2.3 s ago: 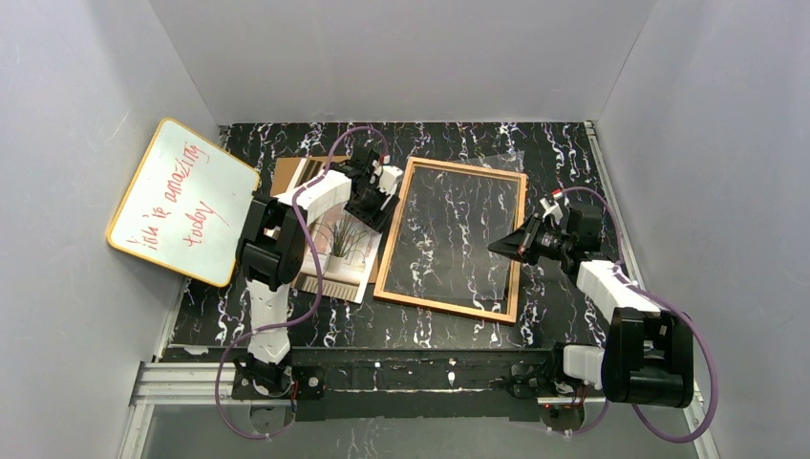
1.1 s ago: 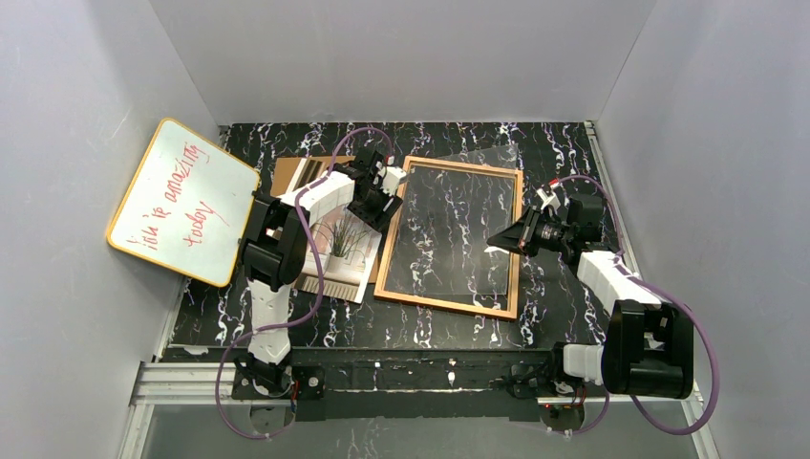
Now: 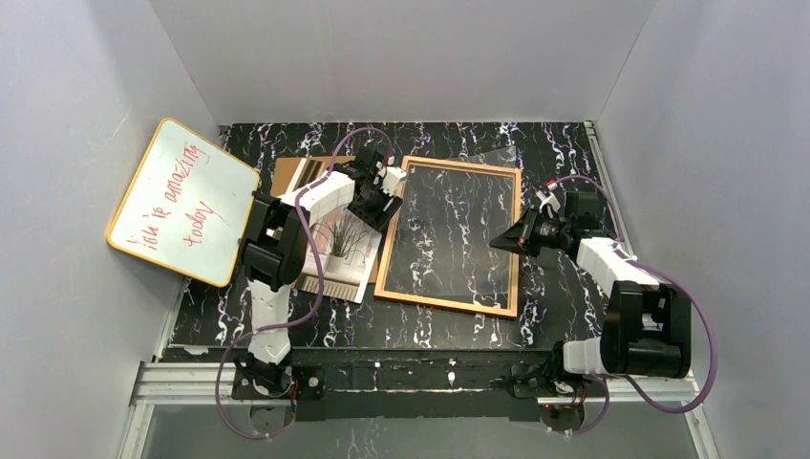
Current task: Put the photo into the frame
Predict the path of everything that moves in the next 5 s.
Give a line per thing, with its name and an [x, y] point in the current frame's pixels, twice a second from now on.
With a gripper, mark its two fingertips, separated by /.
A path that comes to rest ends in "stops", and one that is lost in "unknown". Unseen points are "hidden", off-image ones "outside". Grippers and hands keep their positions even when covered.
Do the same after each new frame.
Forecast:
right gripper: [490, 242]/[492, 246] [490, 243]/[493, 247] [490, 244]/[493, 247] [489, 239]/[491, 243] [486, 230]/[489, 234] [484, 229]/[487, 233] [479, 227]/[481, 231] [478, 229]/[481, 233] [482, 235]/[484, 239] [483, 238]/[488, 242] [478, 235]/[495, 246]

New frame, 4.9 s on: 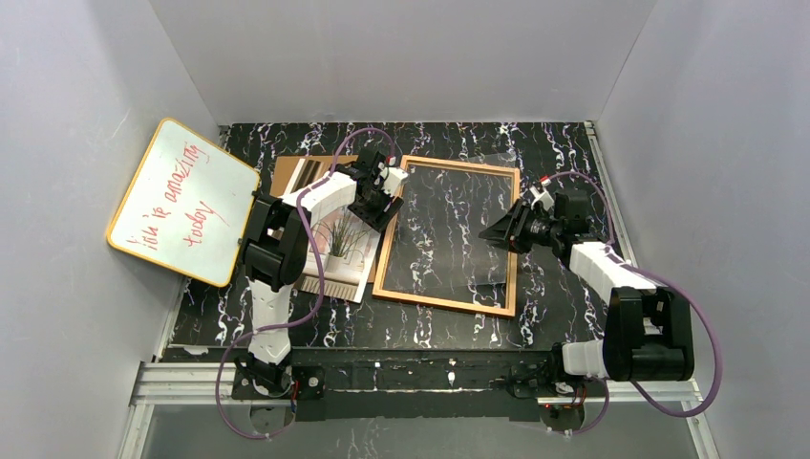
wooden picture frame: [453, 235] [453, 235] [453, 235] [453, 235] [461, 234] [471, 234] stops
clear plastic sheet: [453, 228] [453, 233] [453, 234] [453, 235] [461, 234] [471, 234] stops
left gripper: [383, 229]/[401, 202] [383, 229]/[401, 202] [383, 229]/[401, 202] [383, 229]/[401, 202] [391, 226]/[409, 198] [400, 221]/[419, 193] [376, 205]/[392, 176] [331, 211]/[346, 184] [313, 213]/[328, 186] stops
right gripper: [478, 235]/[490, 243] [477, 237]/[511, 253] [480, 236]/[514, 251] [483, 239]/[515, 251] [482, 230]/[512, 244] [479, 218]/[509, 235] [435, 204]/[463, 217] [390, 207]/[418, 214] [368, 203]/[395, 212] [370, 196]/[391, 211] [364, 199]/[383, 202]

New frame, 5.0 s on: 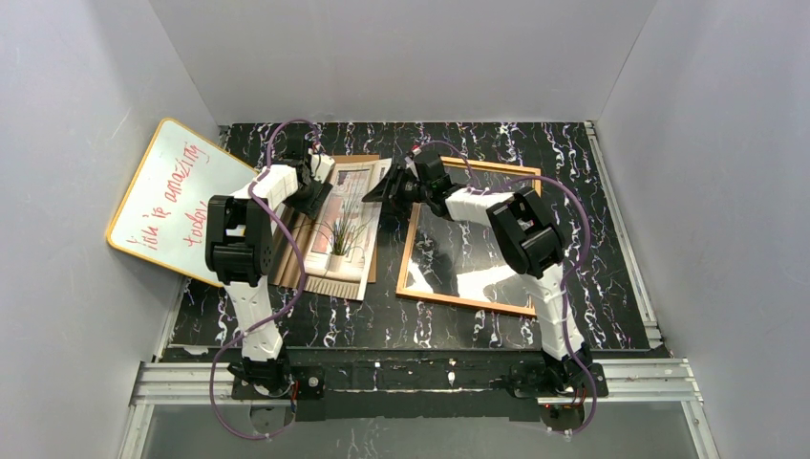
plant photo: [328, 226] [328, 218] [476, 116] [562, 173] [562, 195] [522, 253] [488, 251] [481, 243] [475, 236] stops
left gripper: [314, 214]/[329, 186] [313, 202]/[323, 181] [313, 174]/[322, 158] [320, 181]/[330, 157] [323, 186]/[333, 157] [324, 190]/[335, 158] [324, 194]/[336, 159] stops
right gripper: [363, 199]/[382, 202] [367, 193]/[378, 197] [521, 117]/[530, 123] [576, 133]/[581, 139] [501, 175]/[509, 179] [470, 209]/[477, 212] [456, 201]/[463, 205] [448, 197]/[456, 201] [440, 193]/[448, 197] [433, 191]/[451, 200] [425, 190]/[453, 203]

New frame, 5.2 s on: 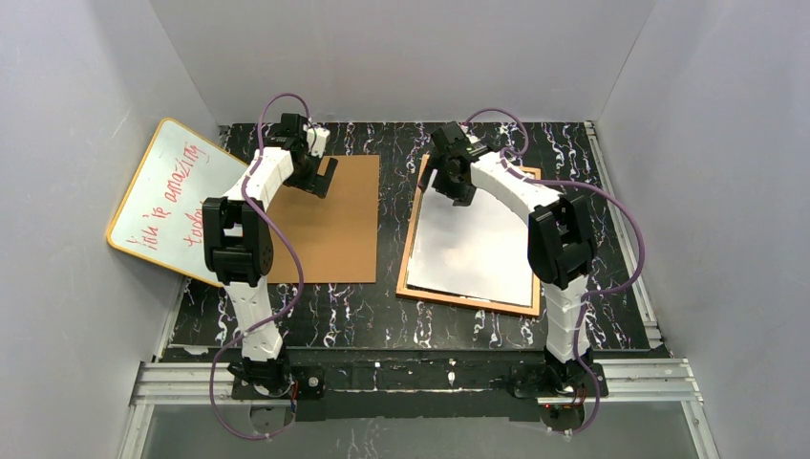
brown backing board: [323, 218] [323, 218] [323, 218] [323, 218] [326, 218] [338, 218] [346, 218] [341, 220] [327, 210] [343, 206] [372, 202]
left gripper: [323, 197]/[335, 160] [302, 195]/[315, 160] [281, 194]/[295, 161] [275, 209]/[289, 181] [286, 210]/[298, 187] [293, 210]/[309, 185] [297, 209]/[313, 183] [295, 205]/[310, 180] [297, 209]/[311, 183] [314, 207]/[326, 176] [333, 200]/[343, 164]
right gripper: [421, 189]/[454, 204] [398, 189]/[432, 203] [375, 189]/[409, 202] [363, 210]/[396, 217] [362, 209]/[395, 217] [370, 209]/[401, 219] [374, 209]/[405, 221] [372, 213]/[404, 224] [351, 190]/[382, 198] [363, 187]/[386, 192] [389, 191]/[403, 193]

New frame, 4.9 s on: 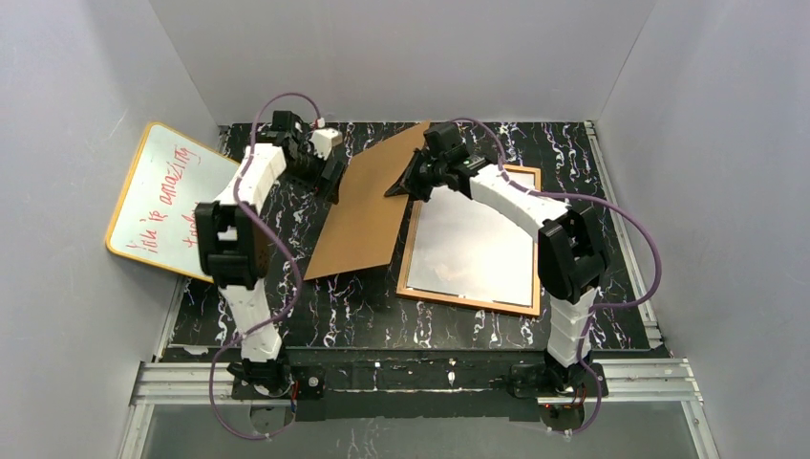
brown backing board: [367, 205] [383, 181] [368, 179] [378, 172] [398, 175] [396, 186] [391, 181] [390, 165] [405, 179] [395, 200] [384, 202]
left gripper: [334, 203]/[343, 166] [330, 250]/[333, 223] [331, 225]/[336, 206] [345, 197]/[348, 182] [361, 188]/[361, 176] [363, 193]/[363, 181] [354, 184]/[360, 167] [332, 159]/[351, 130] [336, 224]/[345, 193] [344, 275]/[347, 230] [346, 287]/[356, 228]
right gripper: [385, 194]/[399, 197] [401, 173]/[412, 176] [396, 169]/[412, 176] [414, 171]/[433, 178] [446, 171]/[449, 191] [439, 174]/[432, 200] [423, 173]/[424, 188] [428, 158]/[435, 165] [445, 164]/[453, 171] [436, 181]/[446, 189] [425, 183]/[437, 191]

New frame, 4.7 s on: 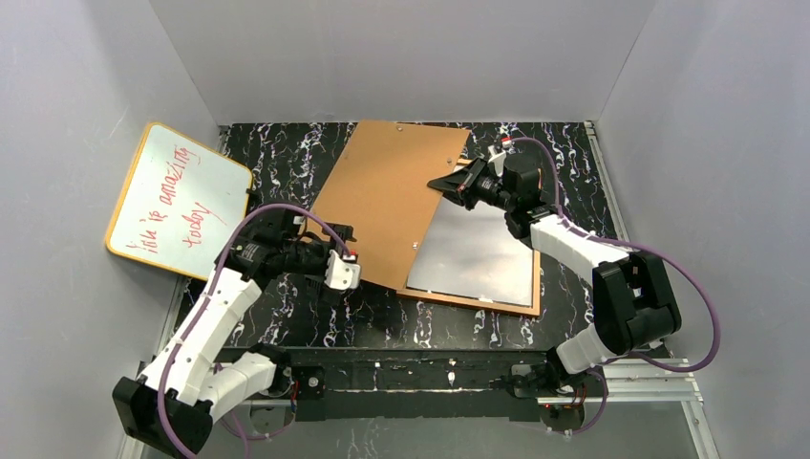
brown backing board: [386, 203] [382, 200] [380, 201] [385, 198] [405, 202] [458, 204] [476, 202] [483, 208] [482, 210] [480, 212] [471, 224]
left gripper: [347, 282]/[352, 233] [346, 293]/[359, 223] [345, 296]/[354, 227] [347, 292]/[353, 226] [350, 283]/[356, 228] [368, 256]/[375, 226] [368, 239]/[383, 216] [371, 237]/[386, 213] stops
right gripper: [428, 184]/[439, 191] [423, 181]/[435, 191] [422, 185]/[435, 194] [428, 186]/[441, 194] [450, 188]/[462, 195] [503, 182]/[513, 188] [522, 178]/[532, 183] [531, 185]/[541, 190] [528, 187]/[539, 192] [525, 188]/[536, 194] [514, 198]/[526, 202]

